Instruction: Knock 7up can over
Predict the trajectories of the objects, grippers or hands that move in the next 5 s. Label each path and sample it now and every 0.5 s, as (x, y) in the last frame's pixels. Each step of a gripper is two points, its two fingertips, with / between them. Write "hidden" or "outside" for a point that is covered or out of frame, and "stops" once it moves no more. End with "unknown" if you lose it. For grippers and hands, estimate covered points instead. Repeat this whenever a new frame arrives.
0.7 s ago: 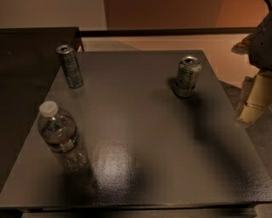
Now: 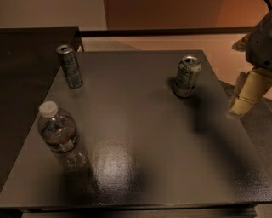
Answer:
silver-green 7up can: (187, 77) (187, 77) (187, 77) (187, 77) (187, 77) (187, 77) (187, 77) (187, 75) (189, 71) (192, 67) (193, 73)
robot gripper: (232, 116)/(234, 47) (221, 101)/(235, 43) (210, 94)/(231, 44) (200, 90)/(224, 47) (192, 90)/(216, 50) (187, 89)/(211, 52) (184, 84)/(201, 56) (183, 78)/(194, 59) (185, 72)/(196, 54) (189, 69)/(199, 49) (191, 75)/(196, 54)

